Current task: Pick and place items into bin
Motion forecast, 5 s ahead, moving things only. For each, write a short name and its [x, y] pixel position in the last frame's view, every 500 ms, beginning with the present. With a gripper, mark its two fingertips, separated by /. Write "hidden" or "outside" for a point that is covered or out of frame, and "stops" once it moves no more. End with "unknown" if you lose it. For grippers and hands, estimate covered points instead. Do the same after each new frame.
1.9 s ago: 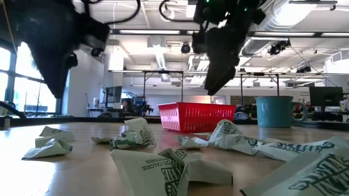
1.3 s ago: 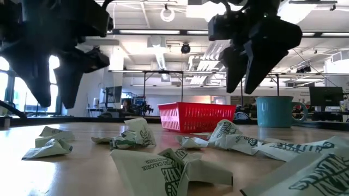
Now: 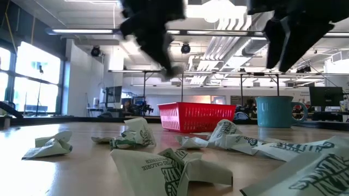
crumpled sweetener packet: [50, 146] [50, 146] [50, 146] [50, 146] [50, 146] [50, 146] [50, 146] [50, 146] [50, 146] [36, 143] [113, 114]
crumpled sweetener packet: [245, 144] [245, 144] [245, 144] [247, 143] [252, 139] [253, 140] stops
robot's left gripper: [174, 75]/[174, 75] [181, 90]/[184, 88] [130, 85]/[127, 83] [113, 94]/[108, 94] [104, 89]/[101, 90] [70, 109]/[67, 108] [58, 83]/[41, 71] [64, 113]/[29, 114] [76, 128]/[15, 136] [62, 153]/[30, 160] [121, 105]/[120, 106]
robot's right gripper: [281, 71]/[269, 69] [285, 65]/[266, 67] [325, 116]/[279, 117] [315, 165]/[288, 152] [275, 137]/[275, 136] [202, 84]/[203, 85] [219, 80]/[215, 86] [245, 77]/[232, 78] [246, 78]/[235, 79] [249, 79]/[238, 80] [286, 79]/[263, 75]

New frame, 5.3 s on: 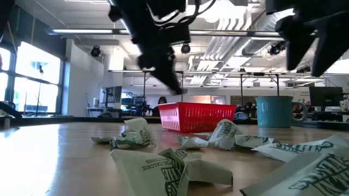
crumpled sweetener packet: [110, 139] [110, 139] [110, 139] [110, 139] [110, 139] [110, 139] [110, 139] [115, 137] [125, 133] [131, 132] [136, 131]
crumpled sweetener packet: [140, 133] [140, 133] [140, 133] [140, 133] [140, 133] [140, 133] [140, 133] [147, 135] [158, 139] stops
robot's left gripper: [180, 92]/[180, 93] [158, 97]/[161, 94] [96, 100]/[95, 97] [77, 100]/[78, 96] [79, 99]/[81, 96] [78, 99]/[80, 97] [86, 104]/[87, 101] [105, 134]/[96, 136] [120, 143]/[118, 145] [145, 77]/[145, 77] [183, 88]/[187, 85]
robot's right gripper: [312, 75]/[289, 71] [294, 80]/[269, 80] [240, 102]/[211, 99] [235, 140]/[206, 131] [221, 139]/[209, 137] [217, 111]/[216, 111] [202, 98]/[203, 99] [221, 93]/[217, 92] [224, 93]/[222, 92] [235, 83]/[231, 81] [248, 81]/[246, 78]

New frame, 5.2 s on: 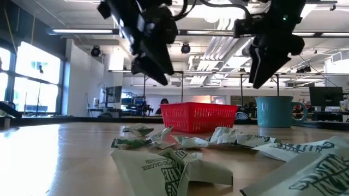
crumpled sweetener packet: [138, 130] [145, 123] [151, 117] hidden hidden hidden hidden hidden hidden hidden hidden
crumpled sweetener packet: [130, 143] [130, 143] [130, 143] [130, 143] [130, 143] [130, 143] [144, 141] [143, 142] [146, 127] [168, 76] hidden
crumpled sweetener packet: [161, 138] [161, 138] [161, 138] [161, 138] [161, 138] [161, 138] [166, 137] [170, 138] stops
robot's left gripper: [167, 86]/[173, 75] [136, 119]/[149, 115] [150, 128]/[150, 128] [196, 74]/[196, 73] [165, 95]/[175, 86] [124, 103]/[142, 85] [117, 138]/[144, 132] [127, 140]/[153, 140] [140, 141]/[142, 142] [178, 73]/[179, 73] [173, 90]/[183, 89]
robot's right gripper: [255, 88]/[250, 84] [249, 92]/[245, 88] [249, 93]/[246, 88] [257, 94]/[252, 89] [265, 93]/[252, 91] [241, 96]/[229, 93] [245, 102]/[237, 100] [252, 104]/[242, 102] [253, 105]/[243, 102] [252, 97]/[240, 92] [255, 85]/[245, 84]

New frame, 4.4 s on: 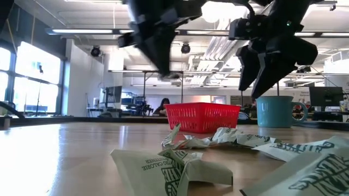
crumpled sweetener packet: [226, 136] [226, 136] [226, 136] [226, 136] [216, 135] [212, 134] stops
crumpled sweetener packet: [255, 141] [255, 141] [255, 141] [255, 141] [232, 115] hidden hidden hidden hidden hidden hidden
robot's left gripper: [168, 76]/[169, 76] [187, 88]/[197, 85] [109, 84]/[109, 86] [66, 87]/[65, 86] [67, 87]/[66, 86] [76, 84]/[77, 82] [94, 78]/[95, 73] [160, 96]/[162, 87] [175, 116]/[175, 110] [167, 129]/[158, 130] [152, 140]/[151, 140]
robot's right gripper: [253, 97]/[241, 92] [255, 89]/[244, 86] [287, 93]/[254, 100] [299, 141]/[257, 133] [272, 147]/[262, 145] [210, 72]/[210, 72] [215, 96]/[216, 95] [239, 72]/[229, 68] [254, 68]/[239, 65] [278, 91]/[256, 84] [272, 90]/[253, 83]

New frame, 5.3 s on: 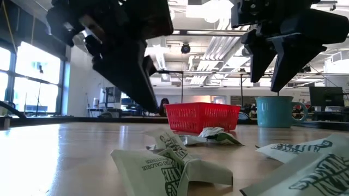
crumpled sweetener packet: [166, 140] [166, 140] [168, 143] [128, 114] [184, 79] hidden hidden hidden hidden hidden hidden
crumpled sweetener packet: [188, 140] [188, 140] [188, 140] [188, 140] [188, 140] [188, 140] [185, 140] [182, 140] [179, 140] [147, 140] [147, 140]
crumpled sweetener packet: [213, 134] [213, 134] [213, 134] [213, 134] [213, 134] [213, 134] [209, 133] [205, 132] [202, 131] [180, 134] [181, 134]
crumpled green-printed packet: [224, 139] [224, 139] [224, 139] [224, 139] [224, 139] [224, 139] [221, 139] [219, 140] [216, 140] [191, 139] [191, 139]
robot's left gripper: [155, 111]/[153, 110] [147, 141]/[137, 122] [169, 146]/[173, 138] [140, 118]/[140, 117] [189, 76]/[190, 75] [163, 87]/[167, 76] [73, 105]/[63, 100] [42, 104]/[33, 101] [42, 108]/[35, 106] stops
robot's right gripper: [274, 90]/[254, 83] [271, 90]/[252, 82] [268, 89]/[250, 81] [268, 79]/[252, 72] [275, 56]/[268, 52] [293, 81]/[272, 81] [246, 104]/[213, 99] [229, 135]/[204, 129] [213, 125]/[202, 123] [201, 113]/[201, 113] [200, 119]/[184, 118]

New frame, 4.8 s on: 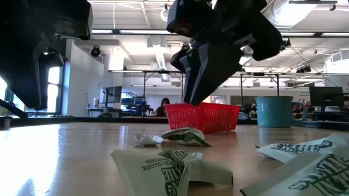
crumpled sweetener packet: [147, 140] [147, 140] [146, 140] [144, 140] [143, 140] [143, 140] [142, 140] [163, 112] [185, 82] hidden hidden
crumpled sweetener packet: [182, 134] [181, 134] [186, 118] [193, 100] [197, 88] hidden hidden hidden hidden hidden hidden
crumpled green-printed packet: [191, 139] [191, 139] [185, 137] [179, 136] [175, 134] stops
robot's left gripper: [43, 108]/[36, 106] [42, 109]/[35, 107] [43, 109]/[36, 107] [43, 109]/[36, 107] [55, 106]/[50, 105] [113, 103]/[105, 102] [148, 132]/[127, 139] [137, 142]/[137, 142] [151, 81]/[151, 81] [193, 89]/[196, 86] [129, 97]/[120, 92]
robot's right gripper: [193, 104]/[187, 104] [201, 131]/[185, 129] [183, 126]/[180, 126] [159, 83]/[159, 83] [212, 96]/[212, 96] [209, 82]/[201, 76] [267, 89]/[243, 79] [273, 92]/[250, 83] [267, 65]/[255, 59] [279, 57]/[269, 53] [255, 68]/[233, 69]

